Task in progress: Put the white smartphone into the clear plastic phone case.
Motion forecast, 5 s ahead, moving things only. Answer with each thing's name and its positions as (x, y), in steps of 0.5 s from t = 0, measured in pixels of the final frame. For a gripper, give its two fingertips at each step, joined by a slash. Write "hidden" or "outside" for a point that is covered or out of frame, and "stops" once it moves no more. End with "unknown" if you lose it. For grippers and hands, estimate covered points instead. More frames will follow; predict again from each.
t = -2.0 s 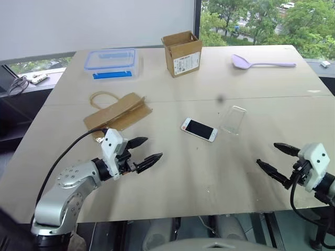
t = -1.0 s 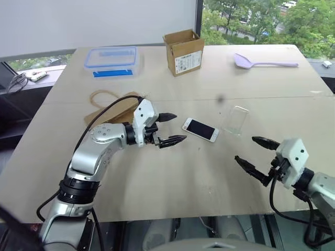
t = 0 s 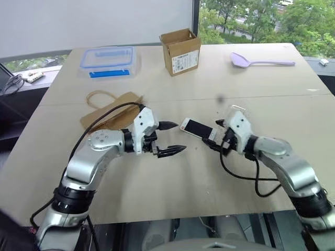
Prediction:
white smartphone: (198, 130) (195, 130) (196, 130) (225, 165) (245, 172) (250, 175) (248, 173) (239, 163) stops
clear plastic phone case: (233, 119) (228, 119) (229, 120) (234, 121) (243, 122) (240, 123) (211, 113) (175, 134) (184, 133) (191, 133) (195, 137)
left gripper: (178, 125)/(187, 147) (160, 136)/(172, 156) (155, 136)/(169, 156) (172, 125)/(182, 146) (227, 115)/(228, 138) (233, 127)/(234, 139) (216, 127)/(217, 130) (184, 147)/(185, 150) (190, 141)/(190, 147) (193, 135)/(190, 147) (194, 141)/(193, 145)
right gripper: (216, 122)/(202, 139) (202, 122)/(192, 138) (201, 123)/(193, 137) (230, 158)/(223, 176) (250, 166)/(241, 183) (255, 170)/(244, 186) (254, 169)/(243, 184) (244, 158)/(235, 174) (244, 157)/(235, 173) (246, 157)/(235, 173) (246, 159)/(236, 174)

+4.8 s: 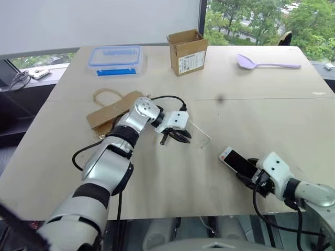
white smartphone: (240, 164) (239, 163) (250, 157) (253, 147) (227, 140) (209, 141) (206, 145) (204, 146) (203, 146) (202, 145) (200, 144)
clear plastic phone case: (195, 134) (196, 141) (200, 144) (201, 144) (200, 144) (199, 145) (199, 146) (198, 148) (198, 148) (198, 146) (199, 145)
left gripper: (192, 138)/(190, 143) (198, 146)/(197, 149) (203, 150)/(204, 152) (205, 143)/(207, 155) (189, 137)/(196, 153) (173, 141)/(182, 156) (167, 144)/(177, 159) (167, 146)/(177, 161) (170, 148)/(177, 160) (174, 147)/(179, 155) (178, 146)/(180, 149)
right gripper: (247, 159)/(236, 175) (246, 159)/(235, 174) (257, 152)/(246, 167) (260, 141)/(249, 157) (231, 132)/(227, 150) (211, 131)/(212, 151) (208, 134)/(210, 154) (204, 134)/(206, 155) (206, 129)/(208, 150) (211, 134)/(212, 147) (217, 139)/(217, 144)

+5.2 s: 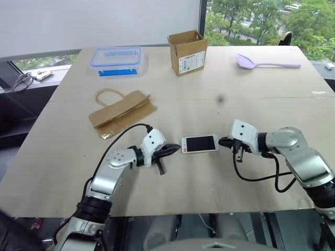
white smartphone: (200, 144) (201, 144) (200, 145) (200, 145) (199, 147) (196, 149) (195, 150) (198, 150) stops
clear plastic phone case: (199, 145) (200, 145) (199, 146) (199, 146) (198, 149) (195, 150) (195, 151) (197, 151) stops
left gripper: (180, 146)/(181, 147) (183, 142)/(184, 143) (188, 139)/(188, 140) (191, 144)/(192, 145) (192, 149)/(192, 151) (189, 152)/(190, 153) (188, 152)/(189, 154) (189, 151)/(189, 152) (188, 149)/(188, 150) (187, 149)/(187, 150) (185, 151)/(186, 152)
right gripper: (219, 141)/(218, 142) (209, 138)/(209, 140) (211, 138)/(211, 139) (209, 144)/(209, 146) (205, 147)/(205, 149) (200, 148)/(200, 150) (199, 147)/(199, 149) (203, 145)/(202, 147) (208, 144)/(207, 146) stops

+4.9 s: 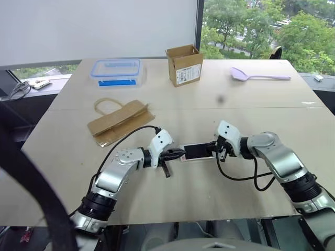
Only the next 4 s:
left gripper: (185, 151)/(186, 153) (185, 148)/(186, 150) (175, 145)/(175, 147) (175, 146)/(176, 148) (177, 145)/(178, 146) (187, 147)/(187, 149) (190, 149)/(190, 150) stops
right gripper: (207, 146)/(206, 147) (210, 145)/(209, 147) (224, 146)/(224, 148) (218, 145)/(218, 147) (217, 143)/(217, 145) (212, 143)/(212, 145) (208, 143)/(207, 145) (207, 145)/(206, 147) (203, 146)/(203, 148)

